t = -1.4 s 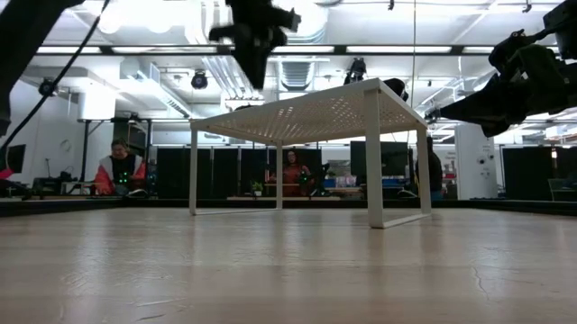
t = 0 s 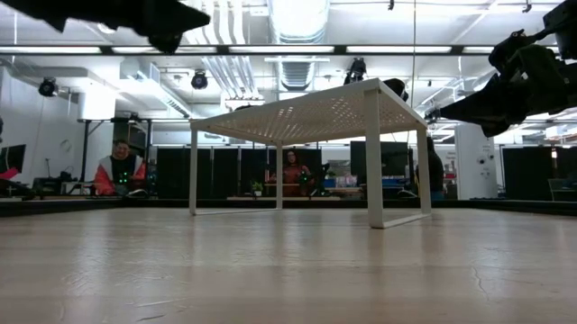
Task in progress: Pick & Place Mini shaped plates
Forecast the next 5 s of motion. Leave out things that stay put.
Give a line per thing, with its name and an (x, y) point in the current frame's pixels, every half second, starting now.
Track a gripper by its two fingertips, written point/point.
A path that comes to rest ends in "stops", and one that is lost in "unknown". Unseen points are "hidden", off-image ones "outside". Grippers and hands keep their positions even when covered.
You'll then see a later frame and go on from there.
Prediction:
robot's left gripper: (204, 11)/(204, 11) (175, 33)/(175, 33) (150, 53)/(150, 53) (137, 69)/(137, 69) (137, 73)/(137, 73) (137, 80)/(137, 80) stops
robot's right gripper: (437, 121)/(437, 121) (437, 121)/(437, 121) (441, 97)/(441, 97) (452, 82)/(452, 82) (456, 87)/(456, 87) stops

